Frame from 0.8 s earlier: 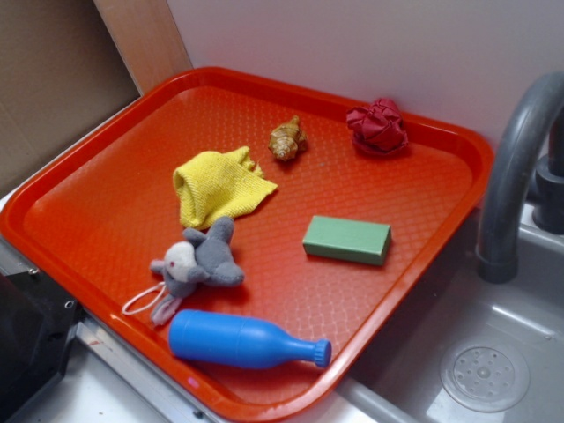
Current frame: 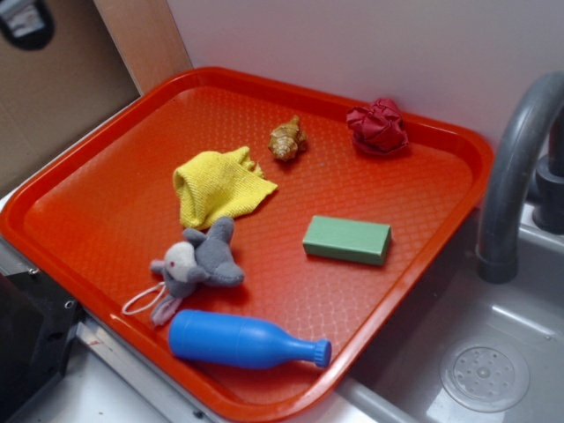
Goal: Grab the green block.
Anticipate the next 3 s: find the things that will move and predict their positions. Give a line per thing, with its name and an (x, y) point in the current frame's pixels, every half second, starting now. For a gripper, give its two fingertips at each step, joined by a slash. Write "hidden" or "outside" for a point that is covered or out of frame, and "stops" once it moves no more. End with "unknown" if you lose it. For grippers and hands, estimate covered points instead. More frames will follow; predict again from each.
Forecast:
green block: (347, 240) (347, 240) (347, 240) (347, 240) (347, 238) (332, 221) (282, 184)
robot's right gripper: outside/(52, 31) (197, 34)/(198, 92) (306, 145)/(296, 204) (315, 200)/(305, 262) (341, 211)/(333, 273) (350, 207)/(348, 250) (227, 127)/(246, 156)

